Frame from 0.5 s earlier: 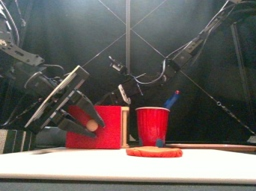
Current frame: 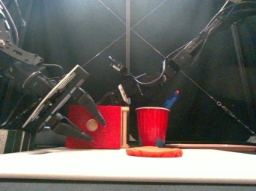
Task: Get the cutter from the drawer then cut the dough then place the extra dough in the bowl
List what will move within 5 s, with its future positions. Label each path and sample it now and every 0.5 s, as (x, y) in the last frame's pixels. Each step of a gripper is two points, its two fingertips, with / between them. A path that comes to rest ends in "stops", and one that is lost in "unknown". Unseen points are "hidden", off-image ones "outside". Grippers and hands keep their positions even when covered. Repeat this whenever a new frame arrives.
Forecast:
robot's left gripper: (86, 136)/(103, 115) (85, 135)/(105, 110) (82, 125)/(104, 97) (106, 64)/(109, 30) (106, 39)/(102, 11) (101, 47)/(100, 27) (91, 52)/(90, 34) (90, 55)/(89, 39) (89, 57)/(89, 40) (89, 56)/(88, 40) (86, 52)/(81, 34)
robot's right gripper: (94, 108)/(94, 108) (93, 108)/(94, 108) (94, 108)/(94, 108) (93, 108)/(93, 108) (93, 108)/(93, 108) (96, 89)/(96, 89) (104, 87)/(104, 87) (104, 87)/(108, 94) (99, 100)/(103, 104) (100, 106)/(104, 109) (98, 108)/(102, 111)

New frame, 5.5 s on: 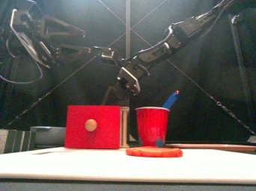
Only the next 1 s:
round metal dough cutter: hidden (98, 96) (151, 95)
robot's left gripper: (85, 48)/(77, 31) (86, 54)/(79, 37) (86, 55)/(79, 38)
robot's right gripper: (100, 110)/(102, 111) (102, 85)/(103, 87) (135, 67)/(135, 68)

